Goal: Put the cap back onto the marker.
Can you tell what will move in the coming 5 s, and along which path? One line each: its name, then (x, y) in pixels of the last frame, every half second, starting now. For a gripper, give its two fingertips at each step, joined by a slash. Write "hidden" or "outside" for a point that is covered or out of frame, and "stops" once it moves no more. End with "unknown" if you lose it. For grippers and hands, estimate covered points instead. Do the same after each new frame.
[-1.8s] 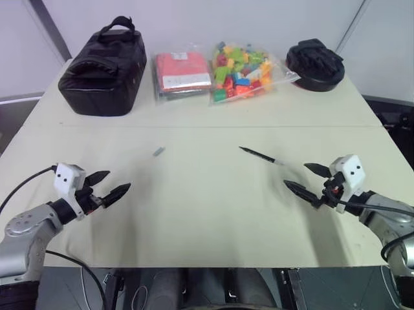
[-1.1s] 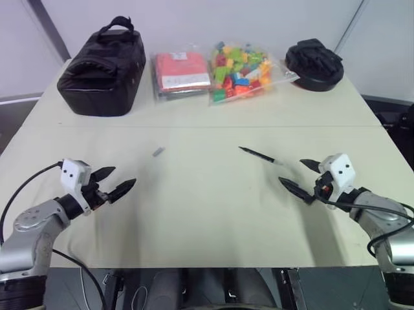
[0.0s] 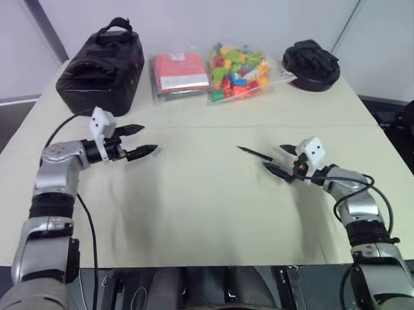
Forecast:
black marker: (260, 155) (260, 155) (260, 155) (260, 155) (257, 155) (237, 158) (232, 159) (235, 158) (238, 156) (243, 148) (236, 144)
translucent grey marker cap: (158, 152) (158, 152) (158, 152) (158, 152) (158, 152) (158, 152) (158, 152) (156, 151) (155, 150) (161, 139) (181, 141)
left gripper: (145, 127)/(158, 146) (156, 133)/(167, 153) (168, 140)/(176, 160) (178, 145)/(184, 167) (174, 146)/(182, 168) (146, 139)/(158, 159) (152, 141)/(165, 158) (155, 145)/(163, 154) (155, 147)/(158, 150) (162, 138)/(165, 141) (183, 139)/(185, 144)
right gripper: (279, 146)/(262, 163) (270, 145)/(254, 162) (260, 144)/(247, 161) (250, 145)/(241, 160) (245, 150)/(243, 156) (225, 154)/(224, 159) (219, 155)/(219, 161) (222, 154)/(222, 158) (225, 152)/(224, 157) (230, 144)/(230, 148) (224, 141)/(223, 146)

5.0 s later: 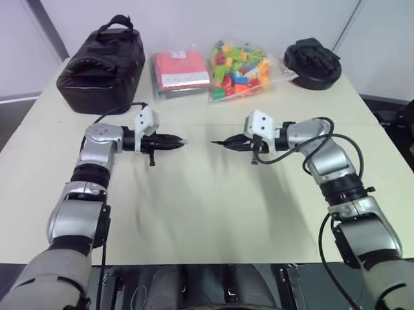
black marker: (236, 144) (233, 146) (230, 146) (229, 146) (230, 145) (230, 145) (230, 145) (228, 146) (228, 148) stops
translucent grey marker cap: (181, 141) (192, 144) (197, 144) (197, 143) (197, 142) (197, 142) (197, 143) (198, 144) (201, 146) (204, 148) (207, 149)
left gripper: (183, 139)/(185, 144) (193, 142)/(195, 147) (199, 142)/(200, 147) (198, 141)/(199, 146) (198, 139)/(199, 145) (198, 139)/(199, 145) (198, 141)/(199, 146) (200, 142)/(201, 148) (203, 144)/(203, 149) (206, 145)/(205, 151) (209, 146)/(208, 152)
right gripper: (224, 141)/(223, 146) (221, 143)/(220, 148) (218, 143)/(217, 148) (217, 142)/(217, 148) (218, 142)/(218, 147) (219, 143)/(218, 147) (218, 143)/(217, 148) (217, 144)/(216, 149) (217, 145)/(216, 151) (217, 147)/(217, 152) (219, 148)/(218, 153)

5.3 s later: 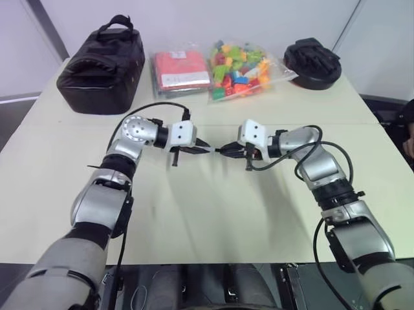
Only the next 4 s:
black marker: (230, 151) (232, 150) (230, 152) (230, 154) (232, 154) (233, 154) (232, 149) (235, 142) (267, 146)
translucent grey marker cap: (208, 149) (211, 148) (208, 149) (209, 151) (211, 151) (213, 150) (212, 144) (215, 138) (251, 139)
left gripper: (210, 147)/(210, 152) (213, 145)/(212, 151) (210, 147)/(209, 152) (211, 148)/(210, 153) (213, 148)/(211, 154) (214, 148)/(213, 153) (216, 142)/(214, 150) (220, 132)/(217, 151) (189, 130)/(195, 145)
right gripper: (221, 149)/(220, 153) (222, 148)/(222, 152) (220, 149)/(219, 154) (220, 151)/(219, 156) (221, 151)/(220, 156) (222, 151)/(221, 156) (222, 146)/(221, 150) (226, 138)/(224, 143) (260, 142)/(257, 146)

